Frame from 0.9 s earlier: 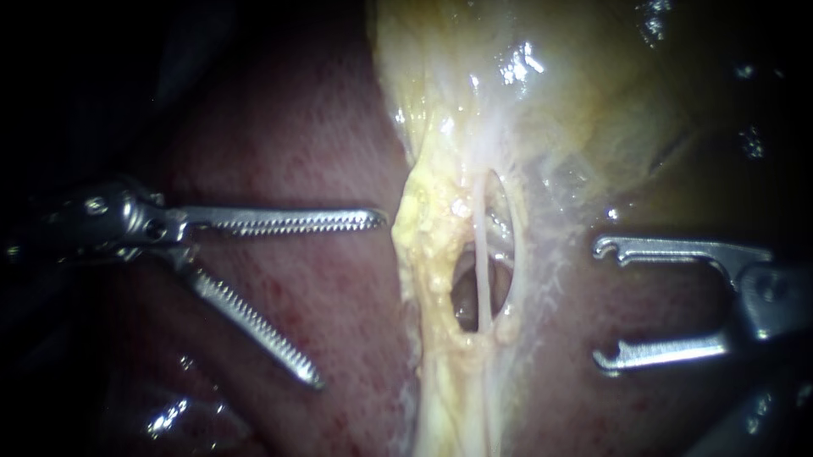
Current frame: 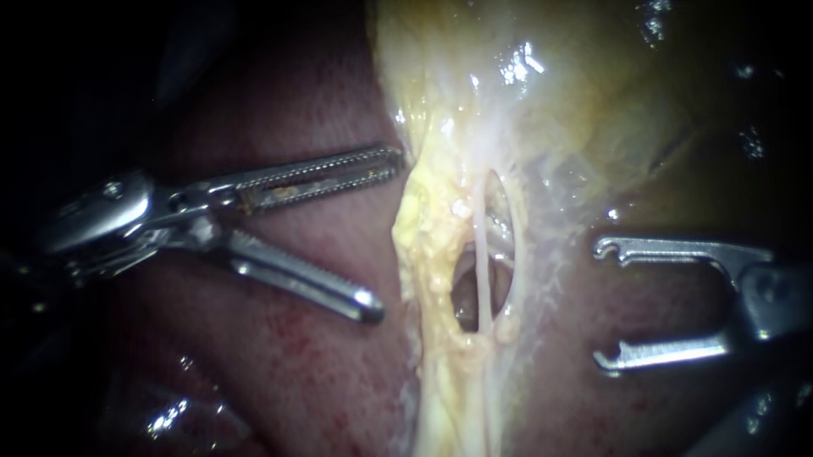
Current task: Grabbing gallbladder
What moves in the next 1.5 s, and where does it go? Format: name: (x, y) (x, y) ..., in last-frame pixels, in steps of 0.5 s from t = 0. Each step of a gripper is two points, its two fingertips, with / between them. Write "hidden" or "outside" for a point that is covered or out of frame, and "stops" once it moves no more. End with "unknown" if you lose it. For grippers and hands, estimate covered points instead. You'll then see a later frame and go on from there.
left gripper: (403, 159)/(381, 314) (431, 182)/(427, 275) (440, 193)/(443, 211) (441, 202)/(445, 208)

